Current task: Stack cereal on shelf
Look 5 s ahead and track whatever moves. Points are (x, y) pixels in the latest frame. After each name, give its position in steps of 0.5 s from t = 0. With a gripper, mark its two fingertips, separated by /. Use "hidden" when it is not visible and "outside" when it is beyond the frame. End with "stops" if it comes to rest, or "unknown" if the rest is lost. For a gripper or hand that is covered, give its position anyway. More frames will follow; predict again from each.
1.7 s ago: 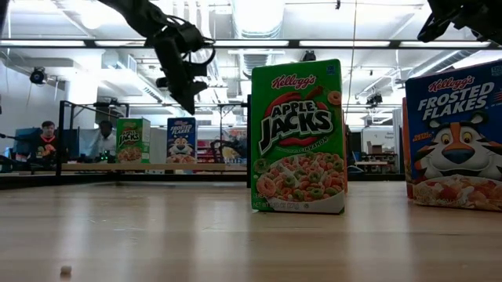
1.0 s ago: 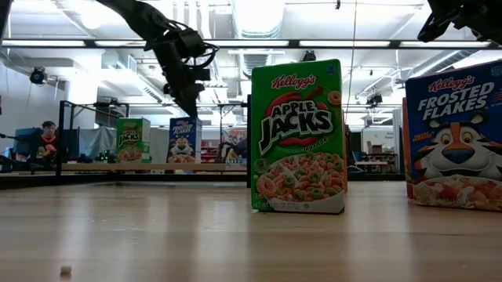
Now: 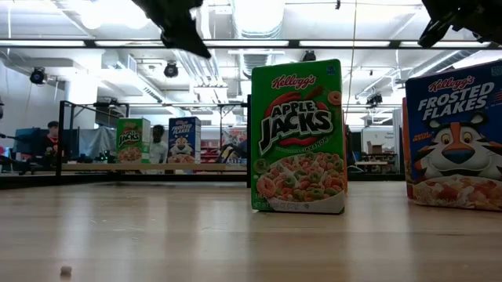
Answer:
robot's left gripper: (209, 58)/(209, 58) (186, 18)/(186, 18) (172, 36)/(172, 36) (173, 39)/(173, 39) (175, 33)/(175, 33) (176, 38)/(176, 38) (178, 31)/(178, 31) (171, 20)/(171, 20) (170, 13)/(170, 13) (170, 4)/(170, 4) outside
robot's right gripper: outside (387, 15)/(387, 15) (351, 39)/(351, 39) (336, 70)/(336, 70) (317, 43)/(317, 43) (313, 52)/(313, 52) (311, 52)/(311, 52) (306, 80)/(306, 80) (300, 87)/(302, 97) (315, 115)/(315, 122) (316, 129)/(316, 132)

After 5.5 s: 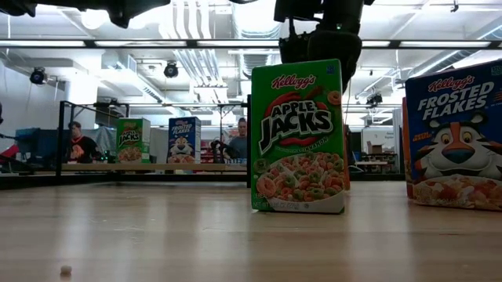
orange Mini-Wheats cereal box: (318, 143) (280, 95) (243, 51) (217, 34) (209, 75) (208, 109) (212, 118) (216, 125) (218, 129) (219, 133) (220, 134)
robot's left gripper: outside (170, 0)/(170, 0) outside outside outside outside outside outside outside outside (175, 13)/(175, 13)
robot's right gripper: (315, 126)/(315, 129) (293, 88)/(295, 95) (248, 19)/(252, 31) (227, 12)/(232, 20) (213, 57)/(218, 60) (214, 92)/(218, 93) (218, 105)/(222, 105) (222, 110)/(226, 110) (220, 111)/(226, 112) (222, 82)/(228, 86) (226, 33)/(227, 38)

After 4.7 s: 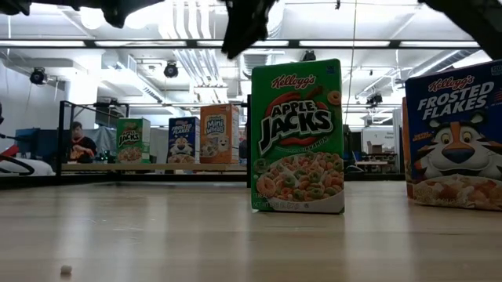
robot's left gripper: outside (179, 16)/(179, 16) (191, 43)/(191, 43) (206, 85)/(206, 85) (223, 118)/(223, 118) (224, 148)/(224, 148) (221, 147)/(221, 147) (220, 147)/(220, 147) (223, 140)/(223, 140) (230, 123)/(230, 123) (226, 73)/(226, 73)
robot's right gripper: (223, 56)/(228, 62) (233, 29)/(233, 33) (268, 31)/(268, 33) (308, 11)/(306, 13) (335, 3)/(333, 5) (361, 6)/(358, 8) (375, 9)/(372, 12) stops

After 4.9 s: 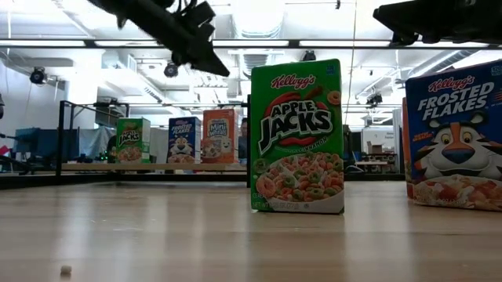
orange Mini-Wheats cereal box: (220, 136) (220, 136) (220, 136) (221, 136) (221, 136) (220, 136) (220, 136) (220, 136) (227, 126) (232, 119) (232, 134)
robot's left gripper: (228, 74)/(228, 74) (227, 82)/(227, 82) (221, 97)/(222, 95) (226, 113)/(225, 112) (225, 107)/(225, 106) (225, 113)/(225, 113) (225, 119)/(225, 120) (225, 119)/(224, 120) (231, 113)/(230, 115) (236, 103)/(235, 104) (236, 120)/(235, 119)
robot's right gripper: (376, 12)/(373, 14) (376, 12)/(373, 14) (376, 16)/(373, 18) (376, 17)/(372, 19) (374, 20)/(371, 22) stops

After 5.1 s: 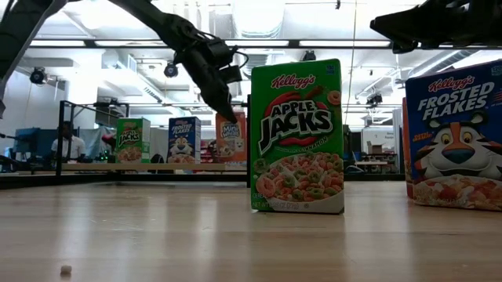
robot's left gripper: (236, 122)/(235, 121) (238, 121)/(237, 120) (237, 122)/(236, 121) (237, 123)/(236, 123) (238, 122)/(238, 122) (234, 106)/(233, 104) (230, 96)/(227, 92) (225, 127)/(225, 128) (229, 125)/(230, 126) (230, 131)/(230, 132) (226, 133)/(227, 134)

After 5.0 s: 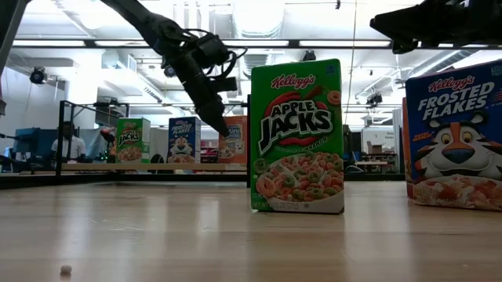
robot's left gripper: (226, 133)/(227, 134) (229, 122)/(230, 123) (229, 97)/(230, 98) (235, 121)/(236, 122) (239, 134)/(240, 136) (236, 137)/(237, 139) (233, 120)/(234, 122) (209, 75)/(210, 73) (172, 45)/(175, 37) outside outside
robot's right gripper: (372, 22)/(369, 24) (372, 22)/(369, 24) (372, 22)/(369, 24) (372, 21)/(369, 23) (372, 22)/(369, 24) (372, 22)/(369, 24) (372, 22)/(369, 24) (368, 3)/(365, 6) outside outside outside

